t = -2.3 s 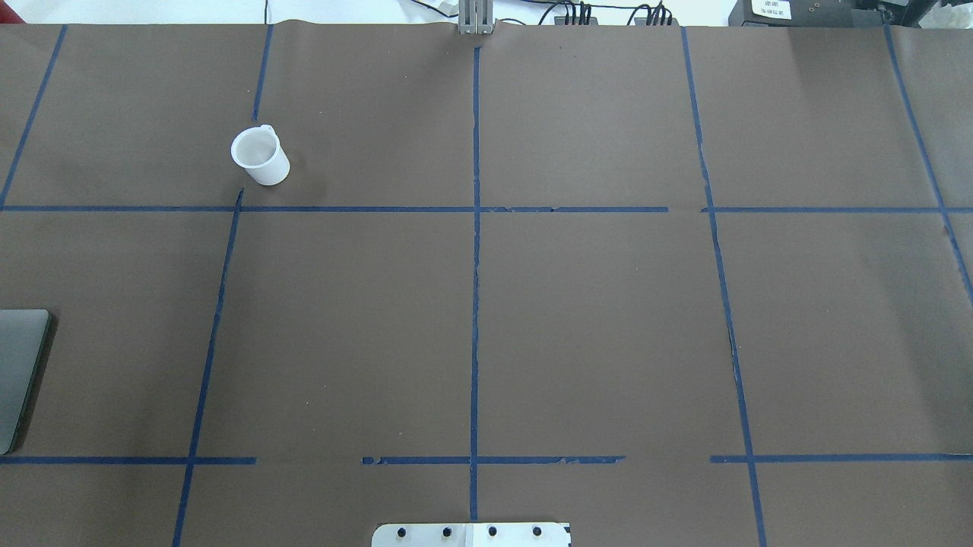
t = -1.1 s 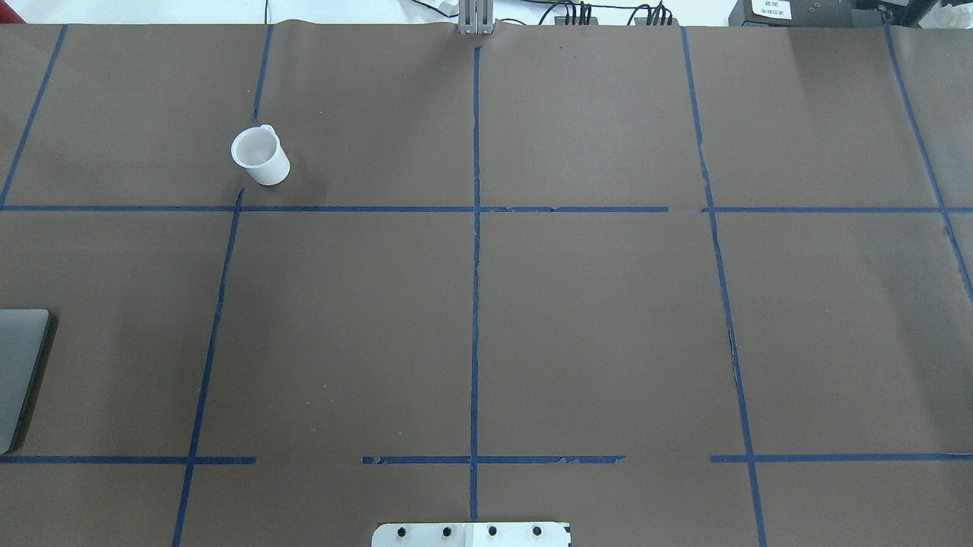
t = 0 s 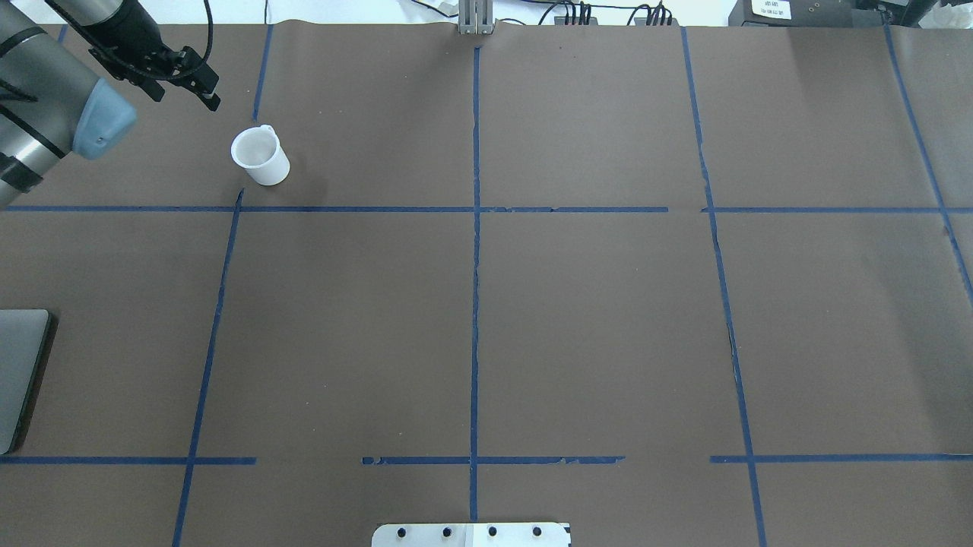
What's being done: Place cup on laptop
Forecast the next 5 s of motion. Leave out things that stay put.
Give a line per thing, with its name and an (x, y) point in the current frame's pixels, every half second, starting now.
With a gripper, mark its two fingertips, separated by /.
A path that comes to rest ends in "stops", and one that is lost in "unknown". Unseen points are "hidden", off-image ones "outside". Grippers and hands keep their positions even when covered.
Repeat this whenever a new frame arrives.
white cup: (261, 155) (261, 155) (261, 155) (261, 155) (261, 156) (261, 157) (261, 161) (242, 147) (179, 139) (120, 140) hidden
robot gripper: (214, 106)/(158, 97) (243, 115)/(188, 108) (272, 123)/(217, 120) (293, 131)/(239, 129) (289, 139)/(240, 136) (285, 146)/(243, 141) (279, 145)/(256, 142) (256, 126)/(244, 126) (195, 118)/(183, 118) (139, 119)/(127, 119) outside

